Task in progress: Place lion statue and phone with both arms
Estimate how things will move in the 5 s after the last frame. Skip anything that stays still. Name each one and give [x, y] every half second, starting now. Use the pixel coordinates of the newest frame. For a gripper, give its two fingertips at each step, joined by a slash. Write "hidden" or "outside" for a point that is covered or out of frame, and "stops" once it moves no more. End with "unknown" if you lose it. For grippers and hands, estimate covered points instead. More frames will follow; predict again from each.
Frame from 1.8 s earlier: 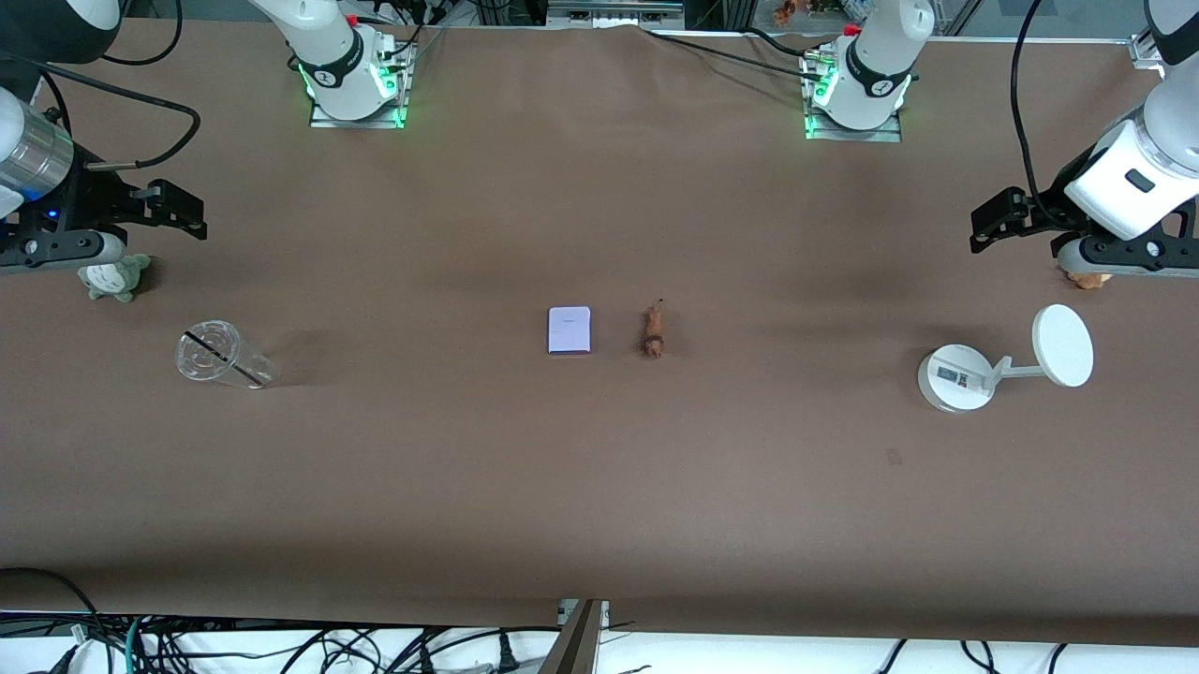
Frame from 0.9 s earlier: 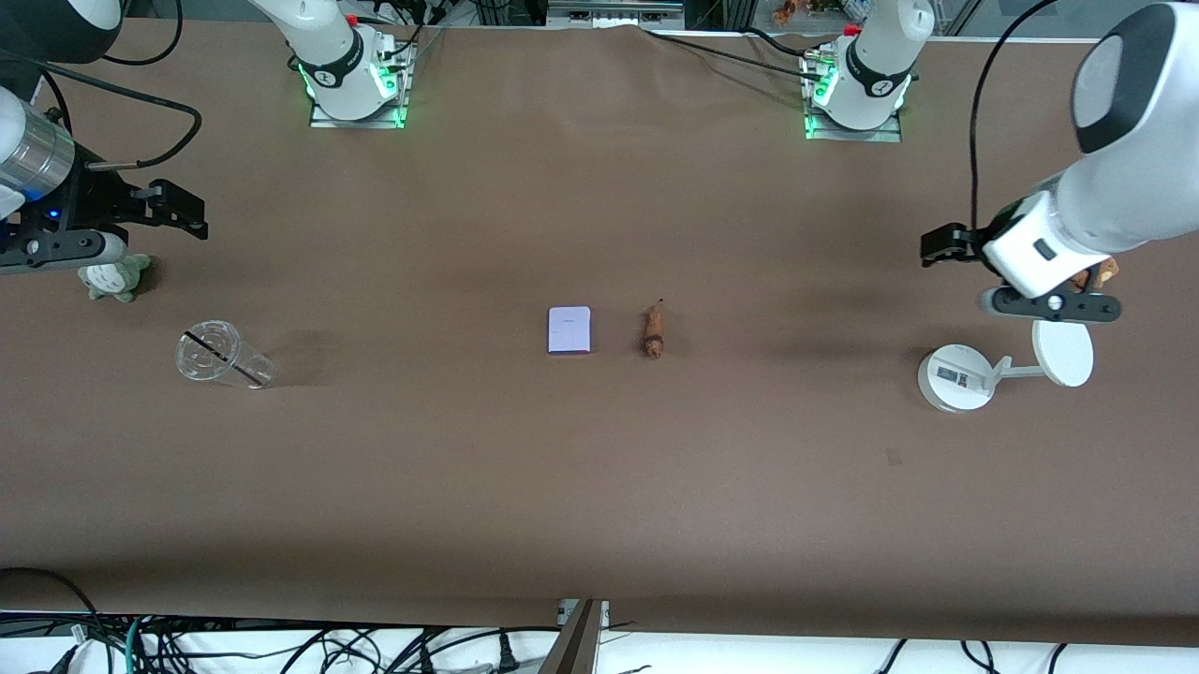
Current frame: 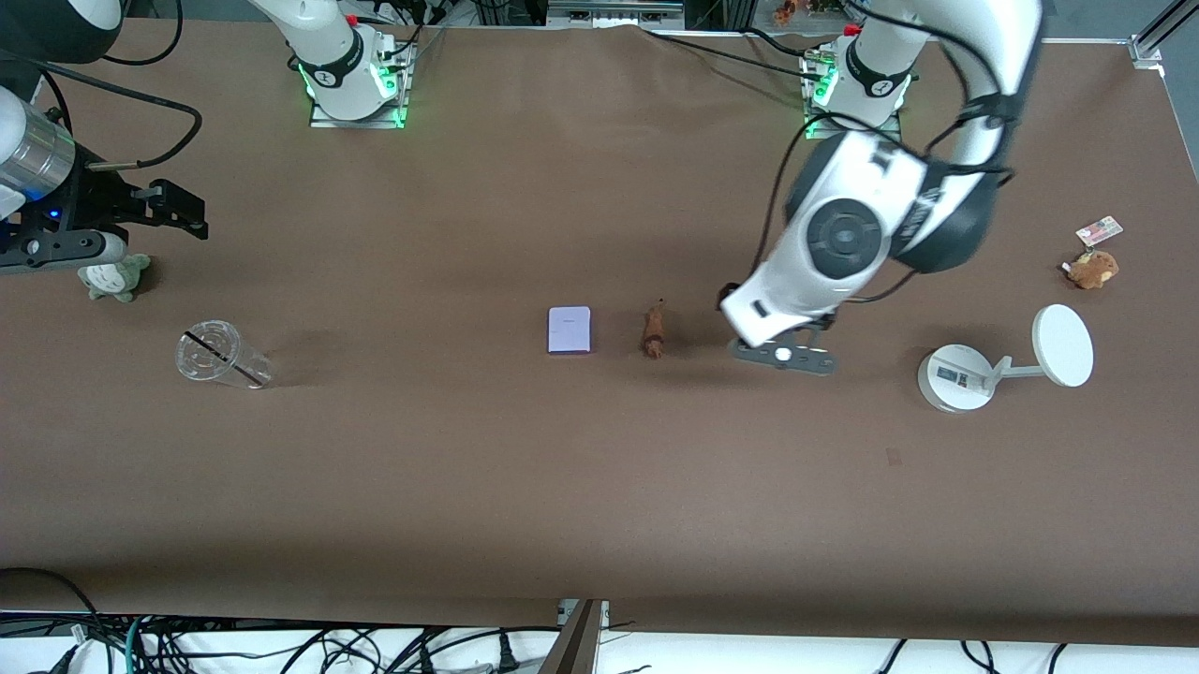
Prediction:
brown lion statue: [654, 331] hidden hidden hidden hidden hidden hidden hidden hidden [882, 376] [882, 376]
robot's left gripper: [734, 312]/[793, 323] [661, 326]/[714, 337] [637, 332]/[685, 342] [639, 334]/[674, 341] [646, 338]/[664, 341] [725, 351]/[746, 351] [860, 376]/[882, 377] [877, 379]/[897, 381] [876, 378]/[896, 381] [868, 376]/[904, 380] [872, 380]/[926, 387]
robot's right gripper: [129, 240]/[202, 233] [129, 240]/[202, 233] [129, 240]/[202, 233] [127, 240]/[200, 233] [127, 240]/[200, 233] [138, 239]/[211, 234] [236, 252]/[305, 251] [383, 275]/[447, 279] [462, 300]/[520, 307] [501, 330]/[554, 337] [530, 337]/[580, 342]

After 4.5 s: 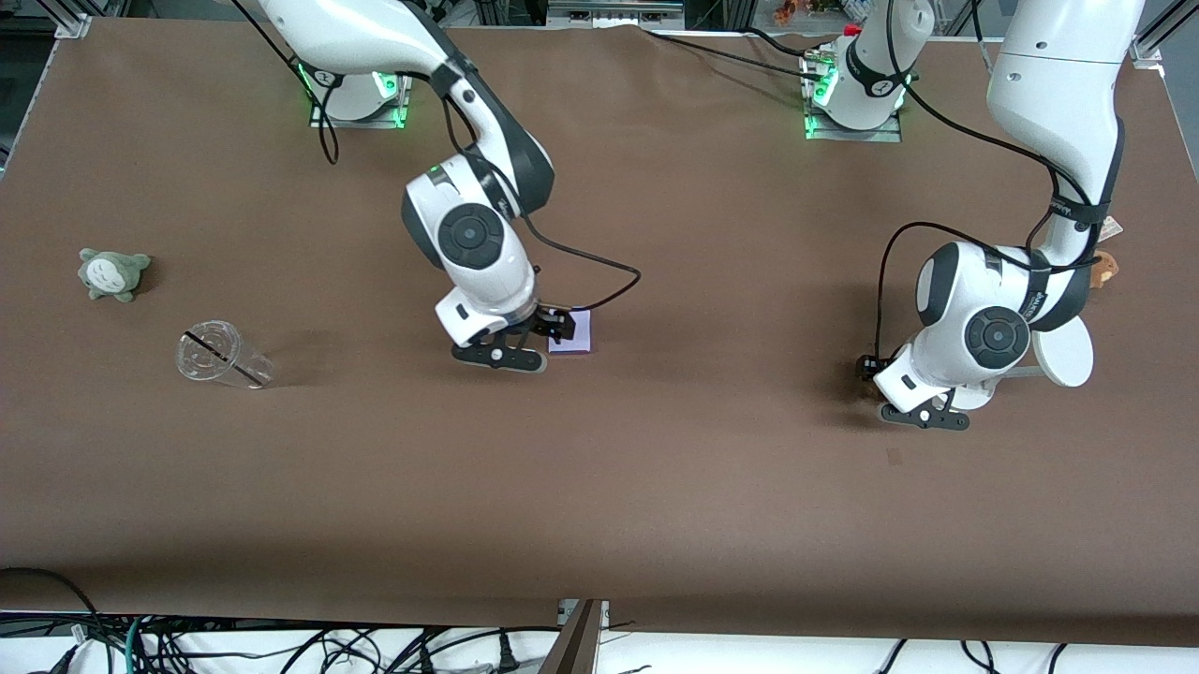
lavender folded phone: [570, 330] [570, 330] [570, 330] [570, 330] [570, 330] [570, 330] [570, 330] [522, 333] [459, 338] [378, 344] [300, 350]
robot's left gripper: [867, 375]/[905, 380] [875, 380]/[931, 387] [947, 371]/[1017, 376] [995, 321]/[1075, 324] [1033, 278]/[1115, 279] [1036, 261]/[1114, 265] [1043, 260]/[1121, 264] [1030, 259]/[1109, 265] stops
robot's right gripper: [504, 331]/[556, 338] [532, 337]/[581, 342] [546, 337]/[594, 341] [548, 339]/[596, 340] [547, 341]/[595, 341] [544, 343]/[591, 343] [547, 347]/[589, 347] [520, 352]/[563, 352] [438, 359]/[484, 358] [337, 365]/[385, 362] [280, 372]/[325, 367]

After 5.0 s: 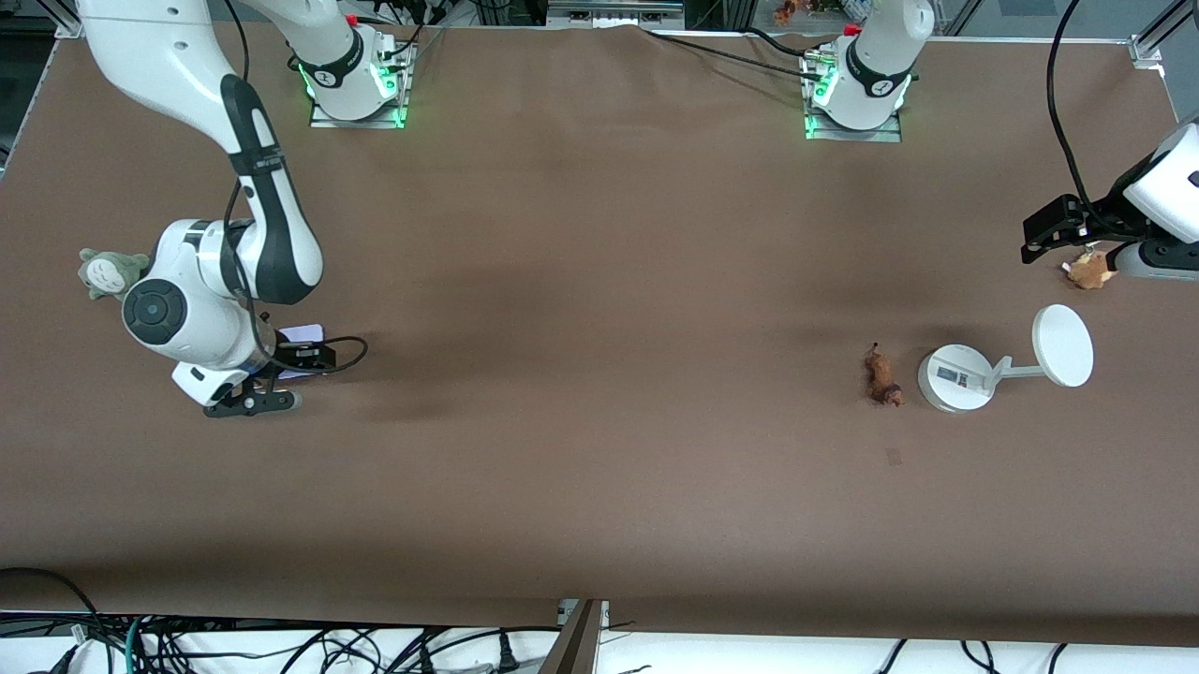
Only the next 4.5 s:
robot's right gripper: [281, 372]/[326, 367] [288, 382]/[331, 378] [288, 386]/[336, 382] [277, 375]/[329, 370] [209, 307]/[267, 299] [127, 245]/[198, 236] [115, 232]/[187, 222] [116, 233]/[188, 223] [91, 224]/[160, 215] [99, 199]/[167, 191]

